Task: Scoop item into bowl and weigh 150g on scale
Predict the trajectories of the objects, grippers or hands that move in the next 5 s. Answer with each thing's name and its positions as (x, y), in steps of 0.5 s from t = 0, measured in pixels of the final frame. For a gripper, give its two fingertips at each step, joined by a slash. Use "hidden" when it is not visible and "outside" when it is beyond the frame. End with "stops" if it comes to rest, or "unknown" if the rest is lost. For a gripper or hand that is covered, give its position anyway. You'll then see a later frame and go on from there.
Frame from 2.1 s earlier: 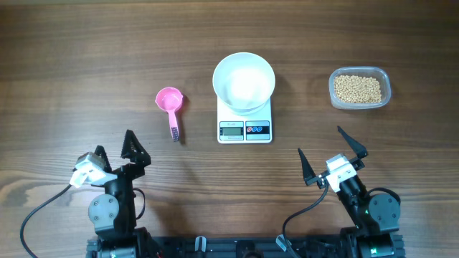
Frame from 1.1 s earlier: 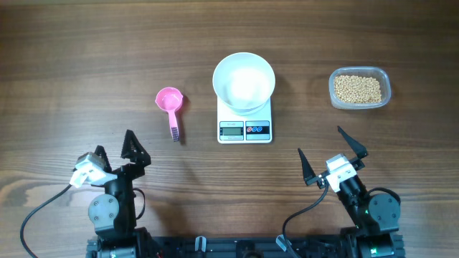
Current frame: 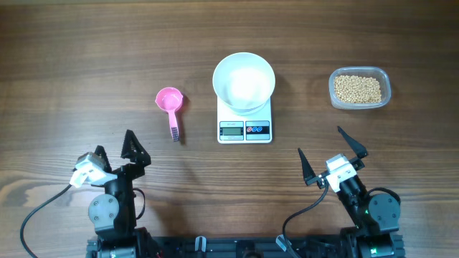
robot's left gripper: (101, 146)/(129, 131) (101, 146)/(129, 131) (104, 128)/(136, 127) (96, 128)/(134, 121) (135, 125)/(164, 103) (154, 125)/(188, 106) (146, 128)/(176, 112) (157, 132)/(182, 117) (161, 131)/(182, 118) (164, 122)/(179, 113) (167, 120)/(179, 112)

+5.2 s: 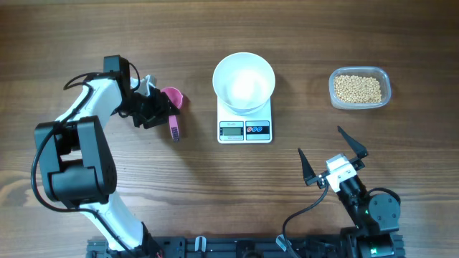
pink measuring scoop: (170, 108) (170, 108) (170, 108) (169, 107) (169, 106) (171, 103) (167, 83) (171, 67) (186, 60) (194, 46) (191, 16)
robot's left gripper: (168, 120)/(179, 112) (167, 120)/(179, 111) (169, 123)/(180, 115) (171, 120)/(177, 116) (177, 116)/(177, 116) (185, 110)/(185, 110) (182, 87)/(182, 87) (180, 77)/(180, 77) (209, 76)/(209, 76) (208, 64)/(208, 64) (210, 22)/(210, 22)
robot's right gripper: (300, 149)/(337, 128) (300, 149)/(337, 128) (300, 149)/(337, 128) (300, 149)/(337, 128) (300, 149)/(337, 128) (300, 149)/(337, 128) (300, 149)/(336, 128) (300, 149)/(339, 129) (321, 141)/(375, 126) (306, 117)/(354, 71) (292, 61)/(325, 18)

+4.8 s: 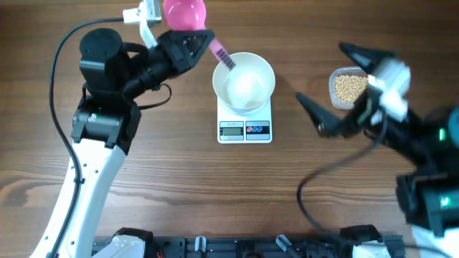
pink measuring scoop: (193, 24) (188, 3) (186, 1) (200, 1) (210, 4) stops
robot's left gripper: (212, 32)/(212, 32) outside outside outside (233, 2)/(233, 2) stops
robot's right gripper: (297, 88)/(335, 42) (282, 51)/(297, 22) (270, 4)/(268, 26) (246, 6)/(246, 22) (247, 7)/(247, 19) (247, 8)/(247, 18) (246, 10)/(246, 19) (246, 12)/(246, 19) (243, 14)/(242, 21) stops

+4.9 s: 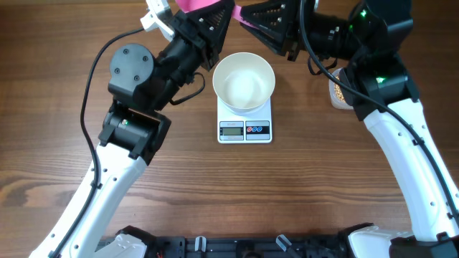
pink measuring scoop: (210, 4) (210, 4) (210, 4) (210, 4) (213, 2) (255, 0) (306, 25) (344, 59) (347, 76) (361, 88) (382, 88)
robot's left gripper: (231, 3)/(231, 3) (231, 3)/(231, 3) (231, 3)/(231, 3) (231, 3)/(231, 3) (232, 12)/outside (225, 31)/(234, 3) (209, 66)/(235, 46) (177, 79)/(215, 64) (183, 78)/(214, 67) (211, 97)/(233, 90) (244, 128)/(251, 128)
robot's right gripper: (243, 14)/(243, 20) (243, 15)/(243, 20) (243, 16)/(243, 19) (242, 18)/(242, 18) (244, 15)/(244, 15) (279, 10)/(279, 10) (321, 39)/(321, 39) (349, 70)/(349, 71) (351, 85)/(351, 85) (360, 94)/(361, 94) (376, 90)/(377, 91)

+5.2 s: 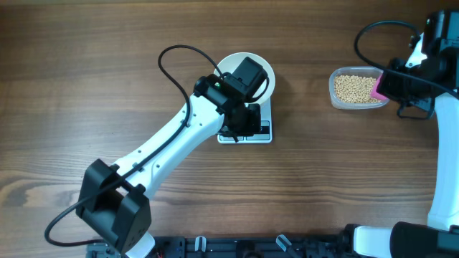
pink measuring scoop: (391, 87) (391, 85) (392, 83) (392, 82) (393, 80) stops
robot's left gripper: (245, 130)/(250, 130) (245, 125)/(246, 125) (254, 129)/(254, 129) (249, 126)/(249, 126) (250, 125)/(250, 125) (248, 128)/(248, 128) stops
robot's right gripper: (389, 89)/(389, 90) (392, 82)/(392, 82) stops

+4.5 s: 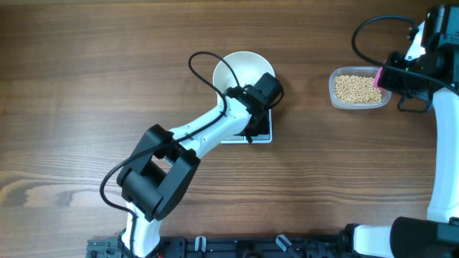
pink measuring scoop: (393, 77) (393, 77) (393, 77) (393, 77) (393, 77) (393, 77) (393, 77) (393, 77) (393, 78) (402, 67) (413, 53)
robot's left gripper: (251, 128)/(251, 128) (251, 128)/(251, 128) (251, 129)/(251, 129) (250, 129)/(250, 129) (250, 130)/(250, 130) (250, 130)/(250, 130) (250, 130)/(250, 130) (251, 130)/(251, 130) (258, 108)/(258, 108) (176, 82)/(176, 82) (79, 87)/(79, 87)
robot's right gripper: (390, 80)/(391, 80) (390, 80)/(391, 80) (390, 80)/(391, 80) (390, 80)/(391, 80) (391, 80)/(391, 80) (391, 80)/(391, 80) (391, 80)/(391, 80) (391, 80)/(391, 80) (390, 81)/(391, 81) (389, 81)/(390, 81) (416, 61)/(416, 61)

